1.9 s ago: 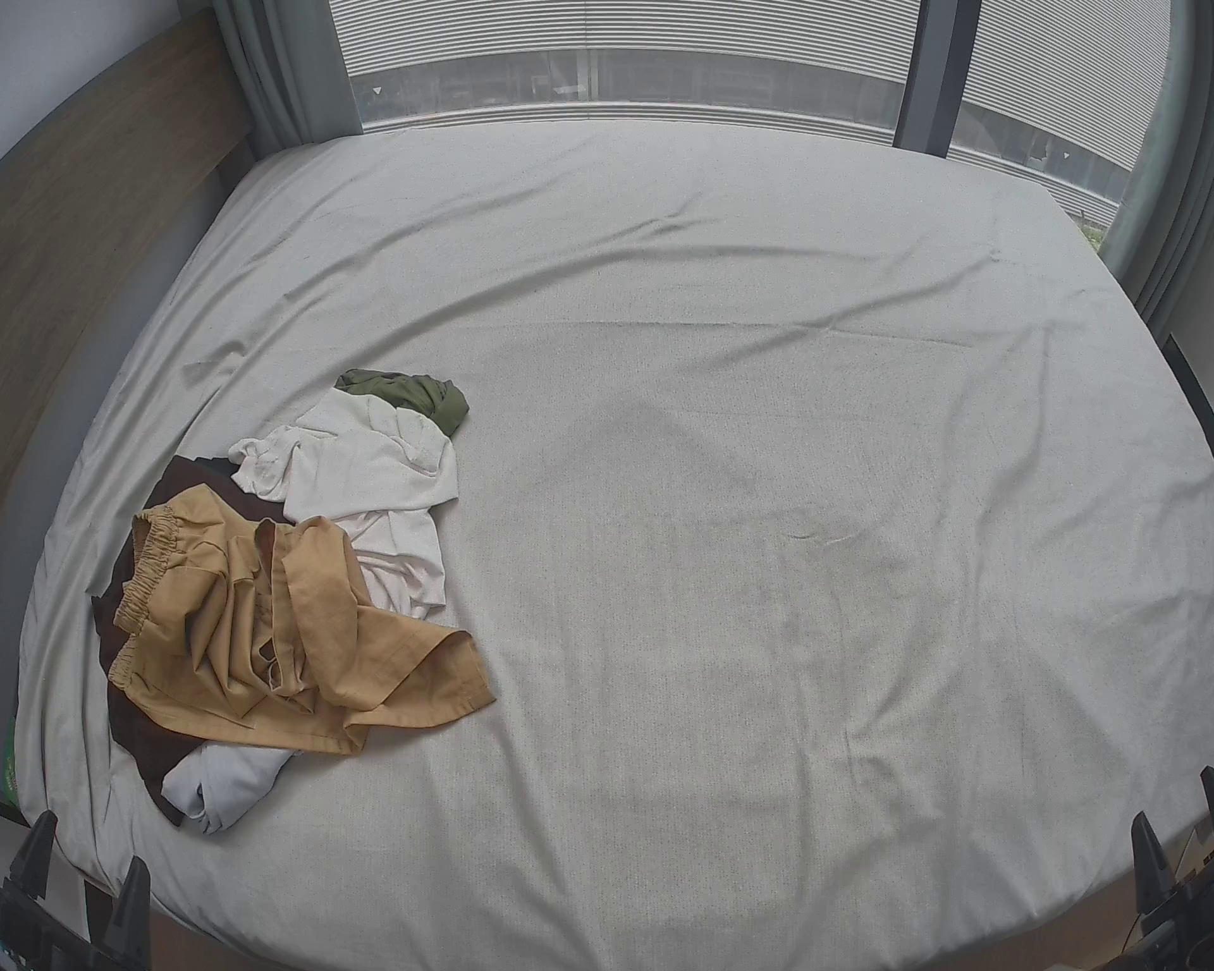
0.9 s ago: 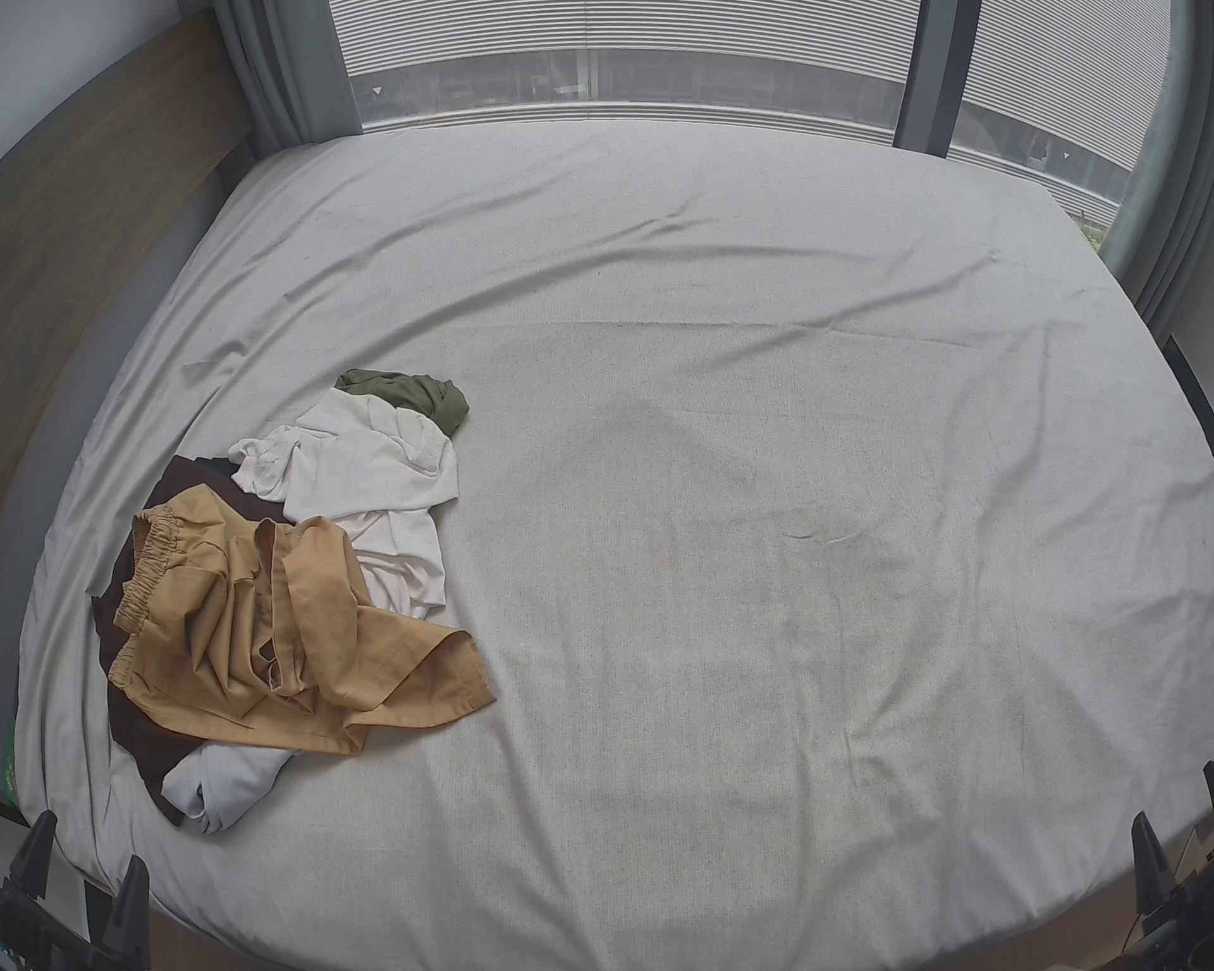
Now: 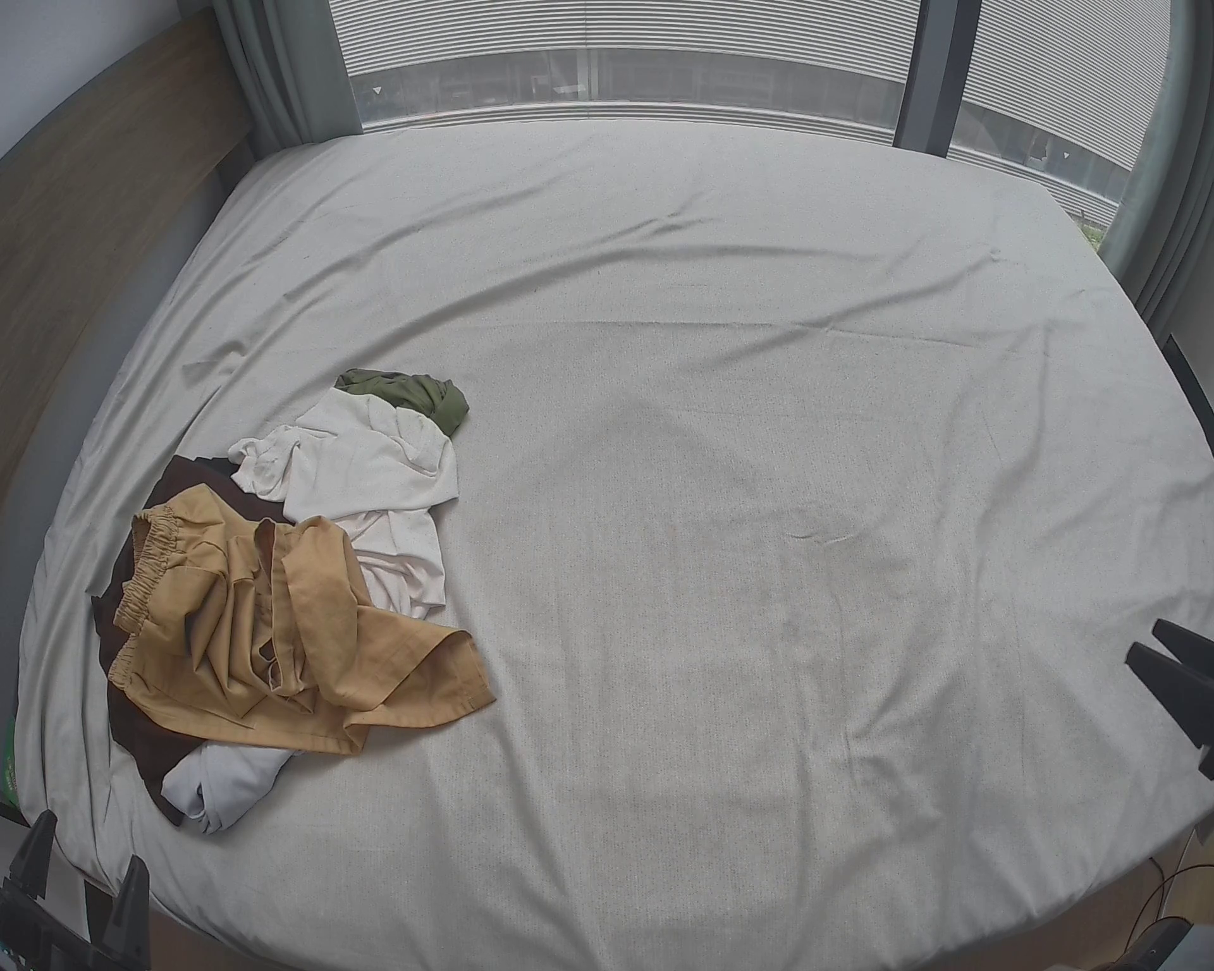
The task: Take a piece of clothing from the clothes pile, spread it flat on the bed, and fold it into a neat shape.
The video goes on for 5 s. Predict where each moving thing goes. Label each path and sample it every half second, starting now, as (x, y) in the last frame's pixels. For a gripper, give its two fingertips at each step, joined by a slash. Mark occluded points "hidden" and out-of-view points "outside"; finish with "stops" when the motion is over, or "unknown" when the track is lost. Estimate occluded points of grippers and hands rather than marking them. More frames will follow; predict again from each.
robot's right gripper: (1131, 631)/(1154, 610) (980, 555)/(1019, 557) (811, 585)/(874, 583) (673, 608)/(751, 599) (567, 637)/(654, 622) (507, 642)/(595, 628) (464, 670)/(550, 657) (434, 686)/(518, 675) (416, 694)/(499, 683) (424, 689)/(482, 683) (460, 693)/(465, 693)

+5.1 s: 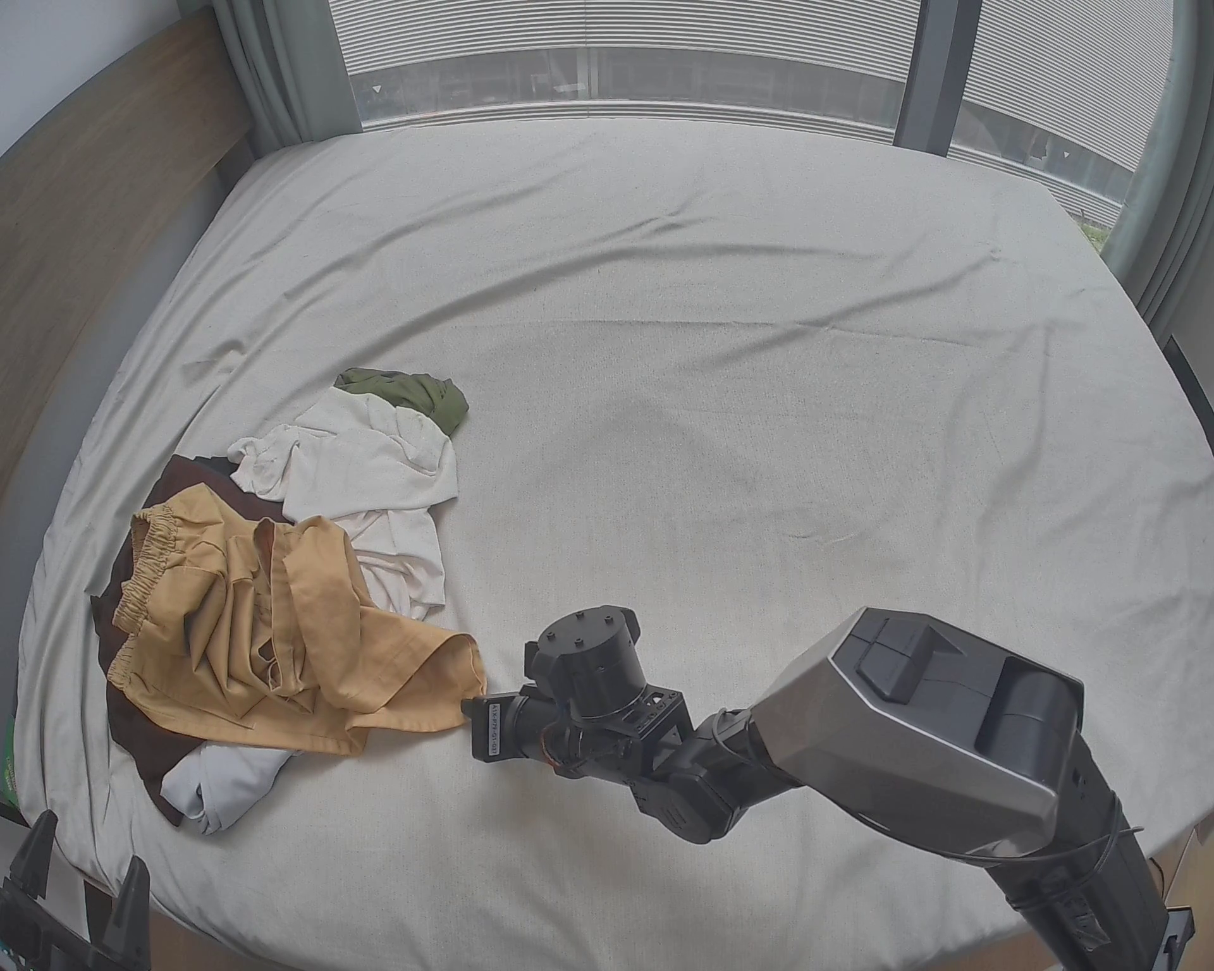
tan shorts: (281, 633) (301, 641) (332, 651) (388, 674) (444, 696) (498, 716) (549, 732) (599, 747) (630, 759) stops
robot's right gripper: (466, 698)/(472, 698) (514, 723)/(519, 723) (566, 742)/(571, 742) (628, 760)/(634, 759) (715, 749)/(721, 748) (792, 753)/(797, 752) (850, 758)/(854, 758) (893, 782)/(897, 782) (917, 798)/(921, 797) (911, 793)/(929, 790) (862, 737)/(934, 716)

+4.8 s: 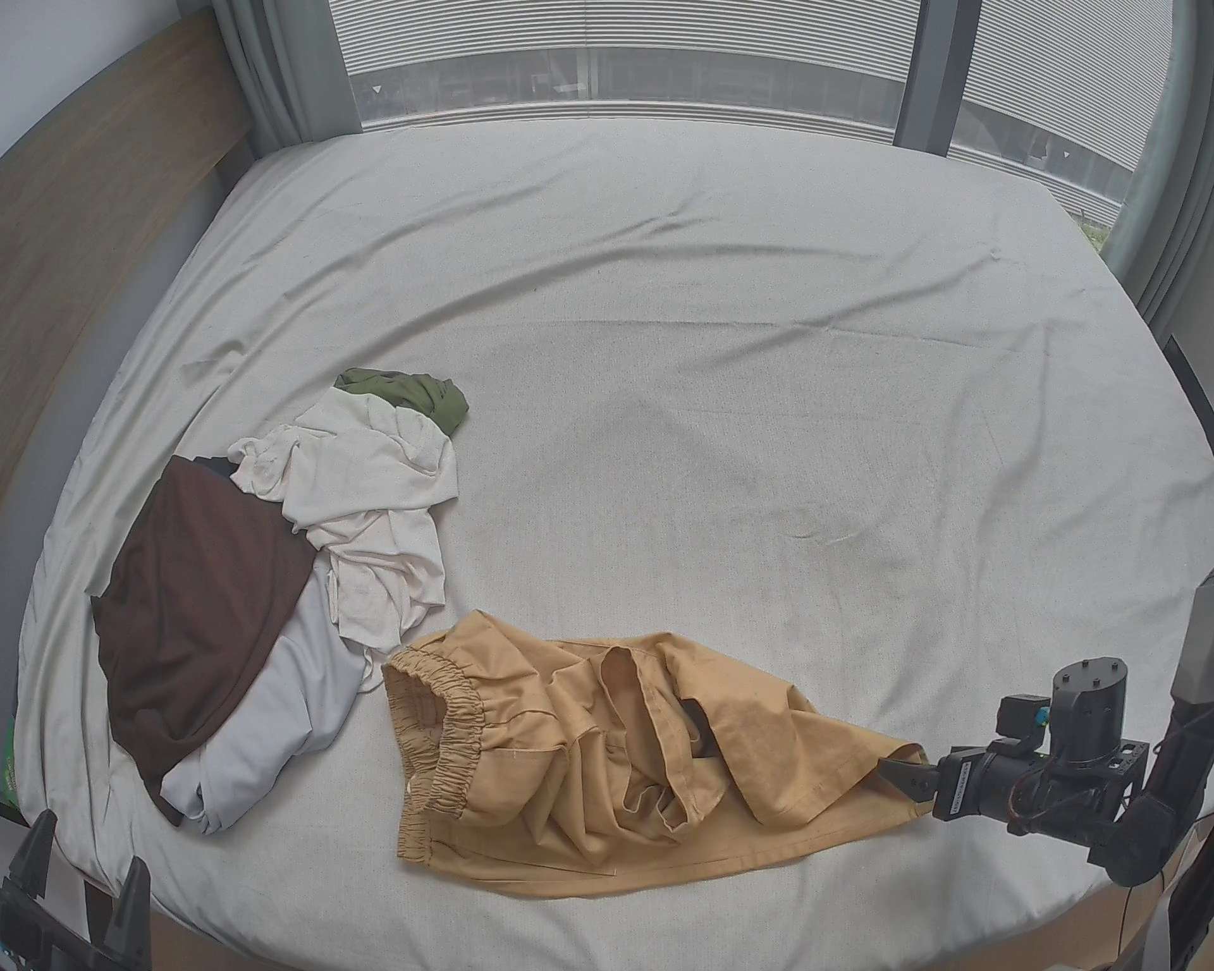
robot's right gripper: (882, 753)/(954, 741) (802, 757)/(875, 715) (689, 780)/(764, 721) (605, 786)/(684, 732) (570, 770)/(649, 727) (550, 743)/(632, 701) (561, 706)/(642, 675) (601, 693)/(604, 691) (623, 689)/(627, 687) (566, 696)/(644, 667) (590, 685)/(615, 676)

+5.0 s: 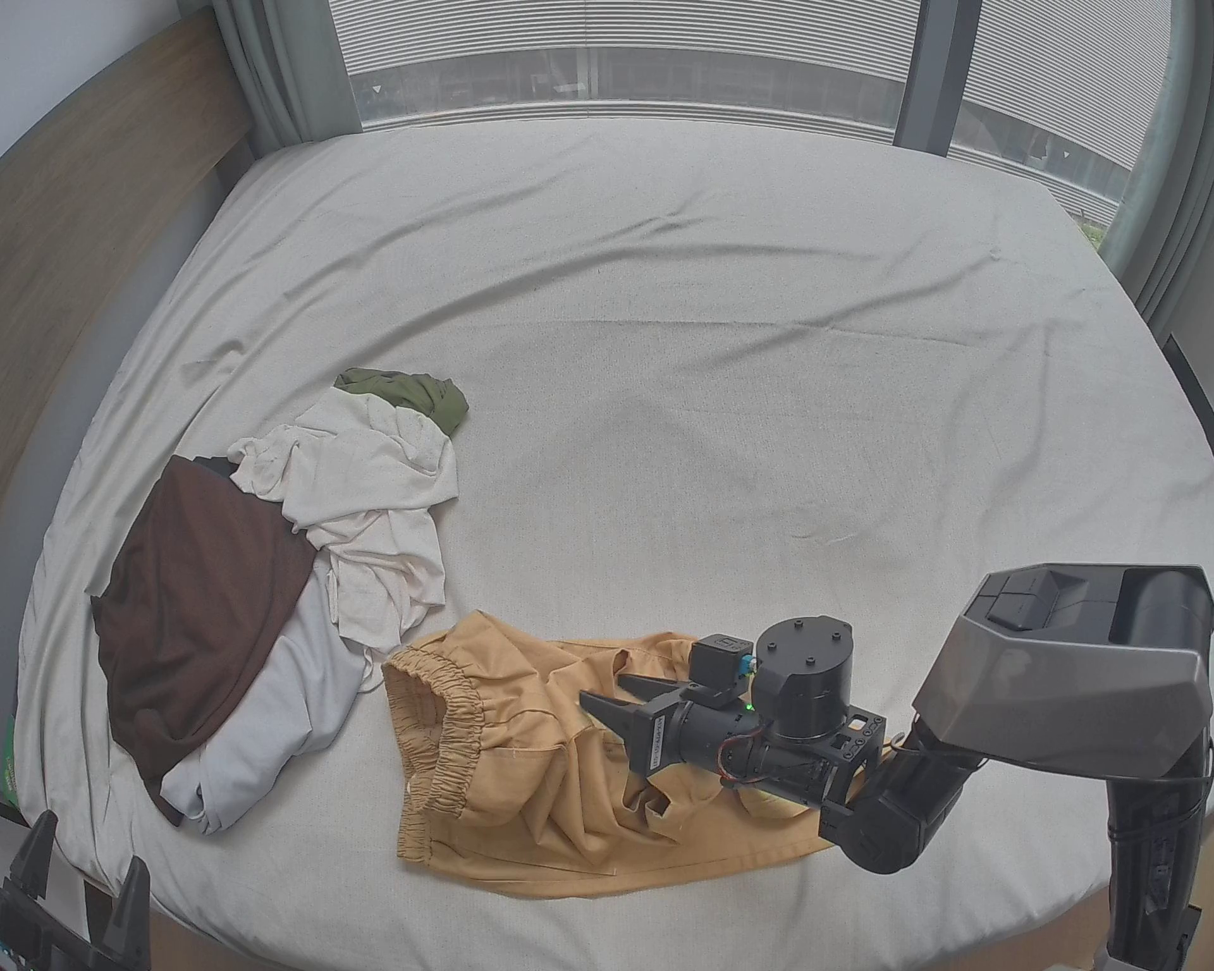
robot's right gripper: (590, 685)/(615, 676) (628, 679)/(632, 677) (703, 640)/(706, 639) (679, 643)/(719, 638) (613, 721)/(684, 695) (613, 744)/(685, 711) (613, 730)/(685, 697) (584, 763)/(657, 722) (625, 746)/(695, 715) (589, 722)/(659, 695) (550, 740)/(621, 716)

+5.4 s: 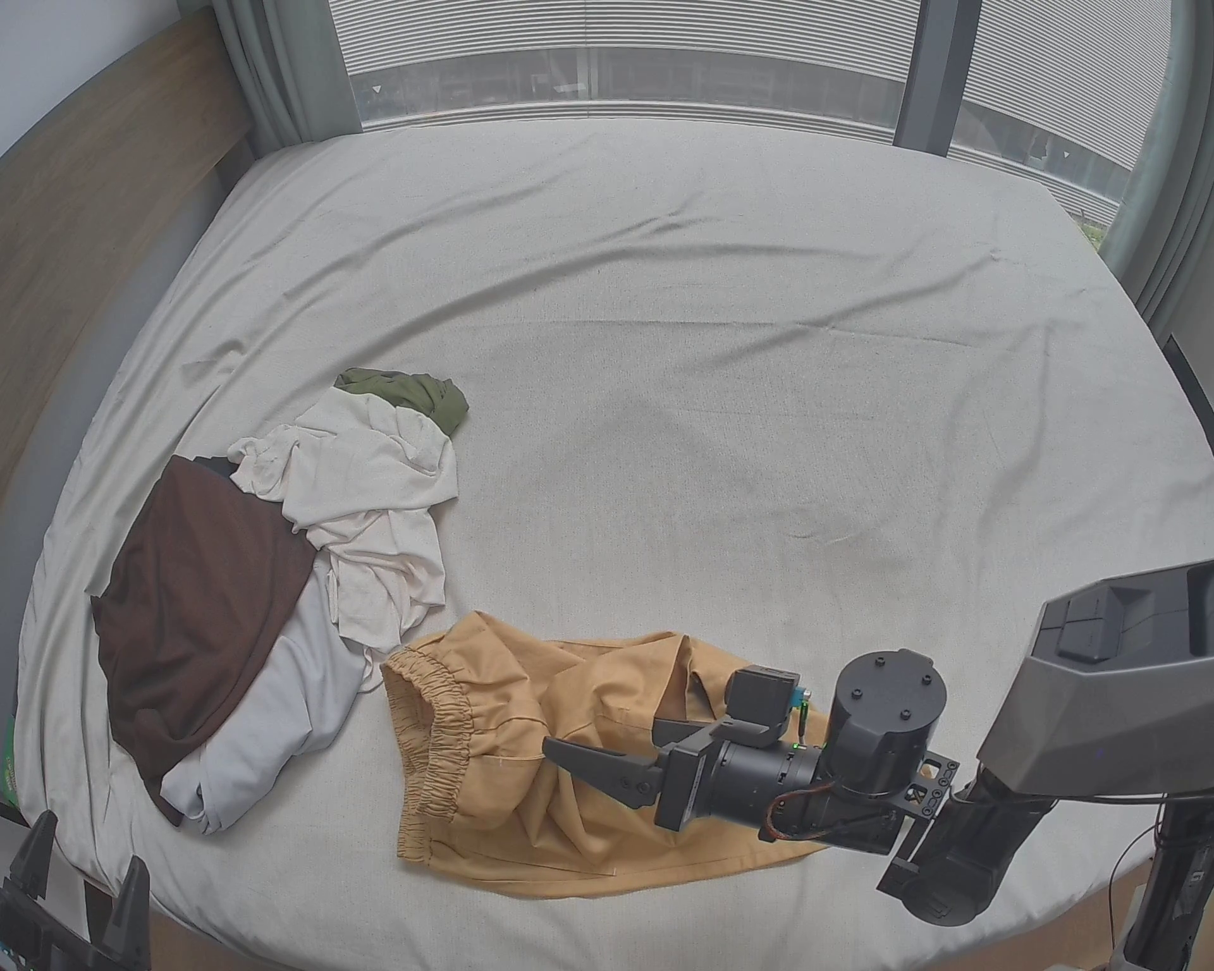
robot's left gripper: (53, 812)/(136, 858) (53, 812)/(136, 858) (53, 812)/(137, 858) (53, 812)/(136, 858) (53, 812)/(136, 858) (53, 812)/(136, 858) (28, 789)/(108, 839) (27, 705)/(38, 789) (215, 659)/(228, 732) (306, 642)/(346, 697) (353, 702)/(403, 748)
robot's right gripper: (548, 737)/(617, 713) (606, 733)/(610, 732) (668, 747)/(671, 745) (586, 744)/(649, 712) (575, 743)/(616, 722) (612, 732)/(615, 730) (675, 724)/(678, 722) (737, 687)/(740, 686) (769, 672)/(771, 670) (783, 657)/(785, 655) (783, 656)/(785, 654)

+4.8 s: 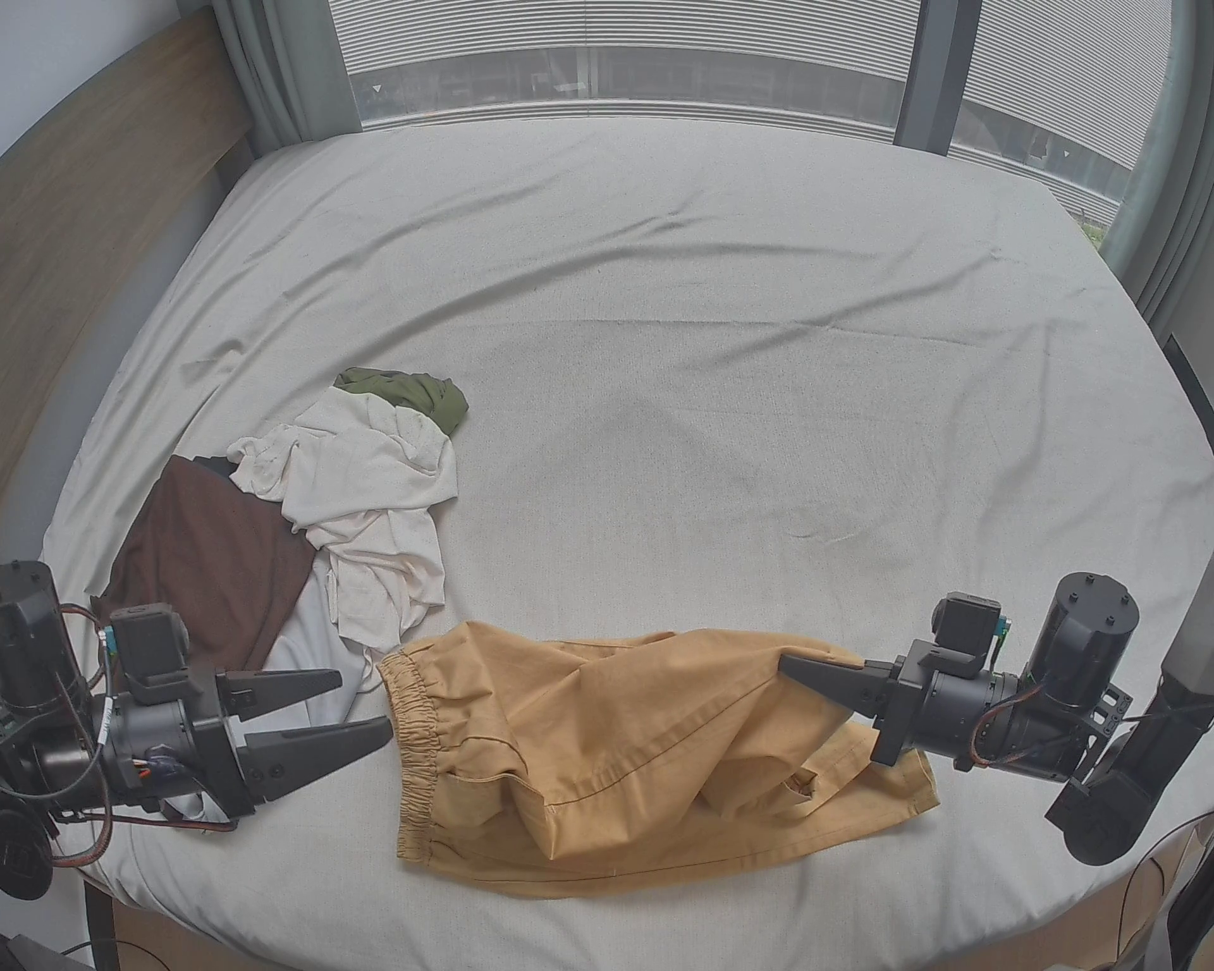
robot's left gripper: (339, 679)/(386, 729) (368, 729)/(422, 767) (383, 754)/(439, 795) (395, 734)/(450, 777) (417, 768)/(471, 808) (446, 759)/(498, 792) (466, 763)/(517, 796) (465, 787)/(512, 817) (485, 782)/(488, 784) (468, 686)/(471, 687) (420, 586)/(423, 587)
robot's right gripper: (784, 655)/(786, 653) (786, 652)/(788, 650) (794, 636)/(796, 634) (796, 630)/(798, 628) (795, 632)/(798, 630) (793, 636)/(795, 634) (793, 636)/(795, 634) (794, 628)/(796, 626) (793, 625)/(796, 623) (811, 598)/(813, 596) (841, 557)/(843, 556)

